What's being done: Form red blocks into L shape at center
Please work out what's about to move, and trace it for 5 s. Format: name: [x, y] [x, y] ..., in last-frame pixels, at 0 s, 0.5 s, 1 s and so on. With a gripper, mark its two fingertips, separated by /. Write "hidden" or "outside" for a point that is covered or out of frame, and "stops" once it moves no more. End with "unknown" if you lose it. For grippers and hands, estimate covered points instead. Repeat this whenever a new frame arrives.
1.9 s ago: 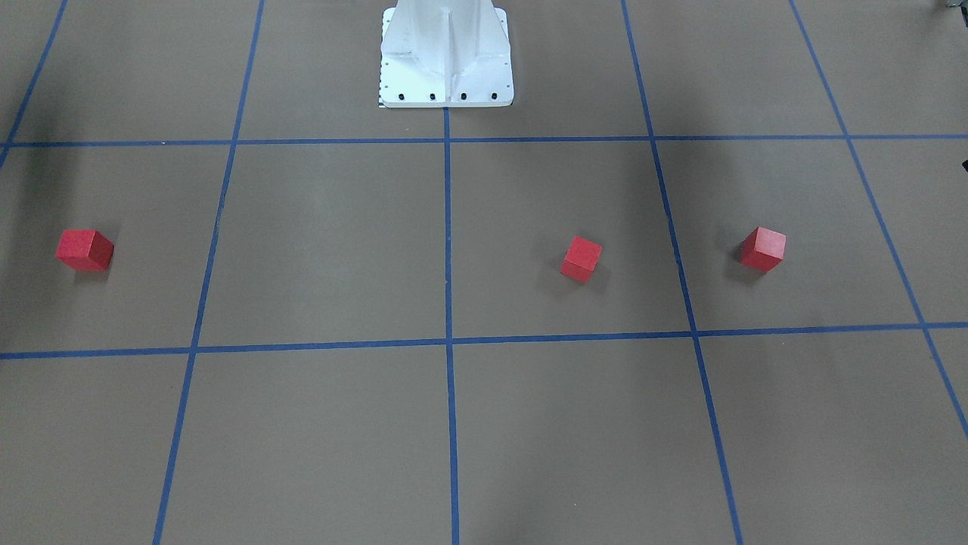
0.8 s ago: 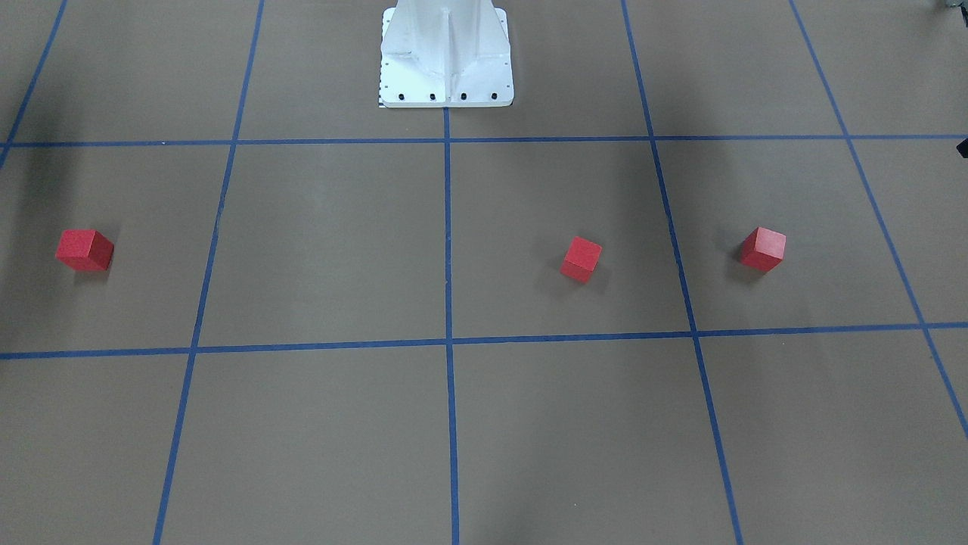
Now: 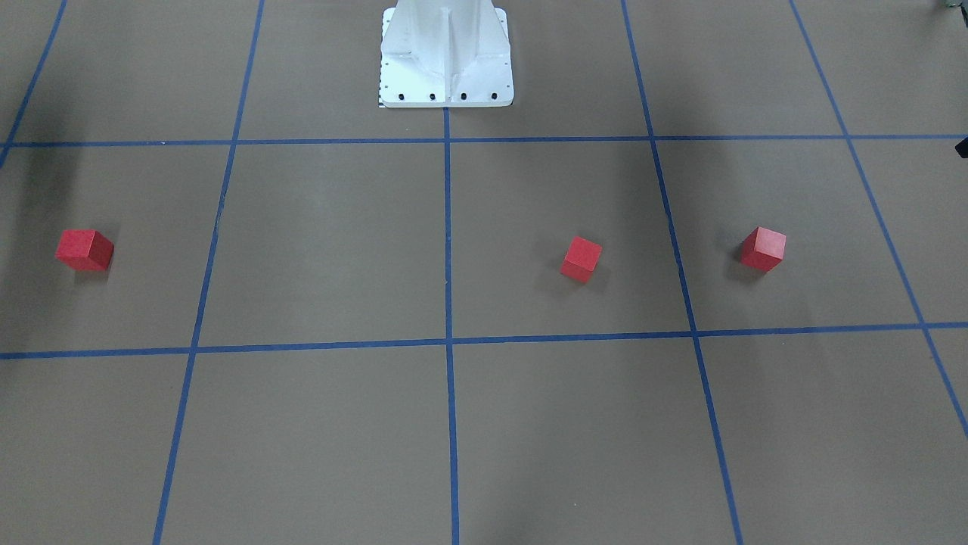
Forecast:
red cube block: [85, 251] [85, 251] [85, 251] [85, 251] [85, 251] [85, 251] [134, 254] [225, 258] [326, 261] [427, 264] [446, 263]
robot's right gripper: outside outside [42, 227]/outside [81, 244]/[24, 249] [102, 246]/[46, 252] [101, 250]/[60, 254] [122, 249]/[88, 253] [297, 250]/[264, 251] [430, 270]/[397, 269] [459, 272]/[427, 272] [461, 268]/[430, 268]

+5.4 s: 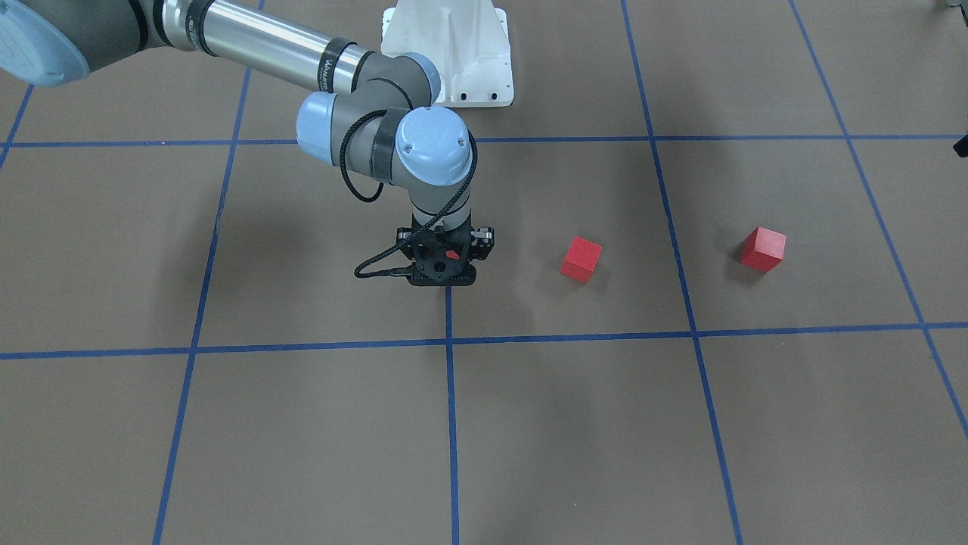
red cube block: [581, 259] [581, 259] [581, 259] [581, 259] [581, 259] [581, 259] [581, 259] [580, 260] [579, 260] [568, 264] [548, 271]
robot's left gripper: outside/[959, 152] outside/[959, 152] outside/[959, 153] outside/[935, 160] [862, 193]/[811, 180] [706, 227]/[652, 211] [616, 246]/[566, 229] [610, 259]/[560, 243] [609, 268]/[560, 253] [592, 266]/[561, 257] [560, 277]/[530, 271]
robot's right gripper: [462, 265]/[431, 265] [461, 263]/[431, 264] [465, 262]/[427, 263] [468, 262]/[413, 263] [334, 252]/[277, 255] [242, 256]/[185, 259] [228, 260]/[171, 261] stops

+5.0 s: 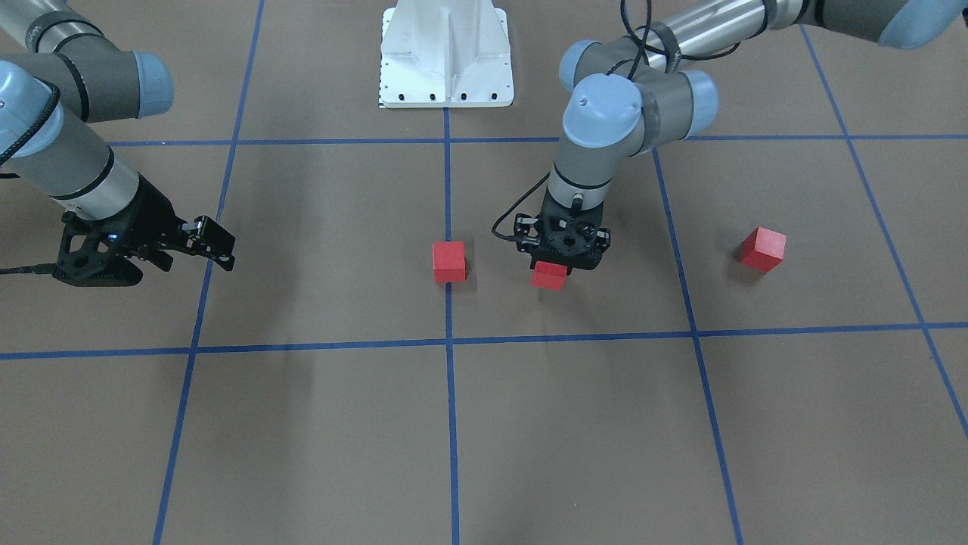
red cube block: [551, 269] [484, 299] [469, 302] [457, 303] [445, 304] [446, 302] [448, 299] [449, 296] [449, 291] stops
robot's left gripper: [564, 275]/[533, 270] [499, 304]/[466, 302] [469, 318]/[437, 318] [460, 312]/[428, 313] [460, 308]/[428, 309] [464, 306]/[432, 307] [465, 304]/[433, 305] [464, 299]/[432, 299] [468, 293]/[436, 293] stops

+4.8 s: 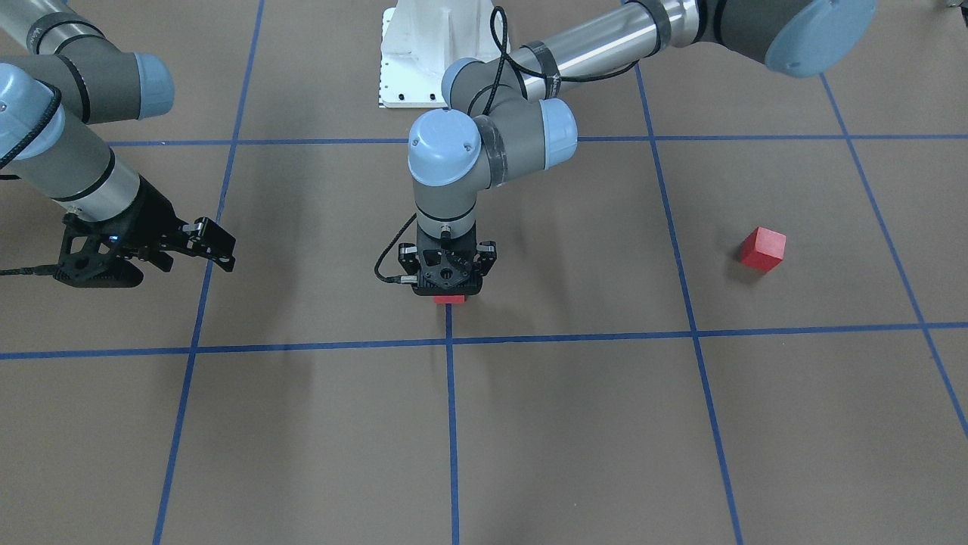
robot's left gripper: [464, 288]/[432, 289] [462, 286]/[431, 287] [463, 286]/[432, 287] [463, 286]/[432, 286] [462, 285]/[431, 285] [471, 283]/[431, 284] [471, 275]/[417, 274] [512, 251]/[458, 246] [684, 265]/[627, 254] [824, 286]/[764, 277] [836, 277]/[781, 263]

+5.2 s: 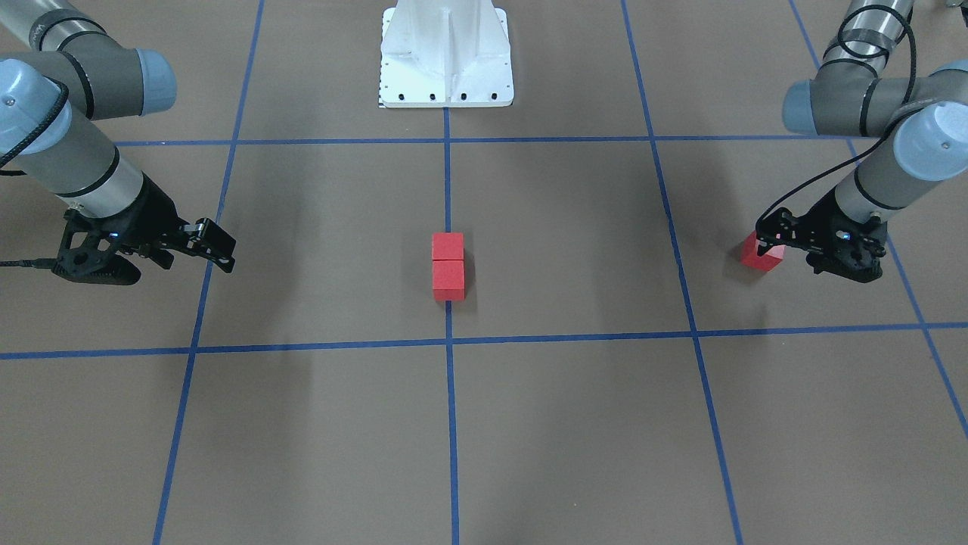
red cube block: [762, 250] [762, 250] [761, 251] [755, 249] [678, 254] [580, 262] [529, 271] [507, 282] [497, 282] [491, 278] [486, 276]
robot's left gripper: [816, 271]/[763, 255] [792, 266]/[743, 249] [784, 266]/[740, 251] [771, 263]/[742, 253] [728, 253]/[699, 259] [599, 249]/[579, 269] [539, 276]/[531, 305] [520, 276]/[522, 306] [503, 265]/[507, 294] stops

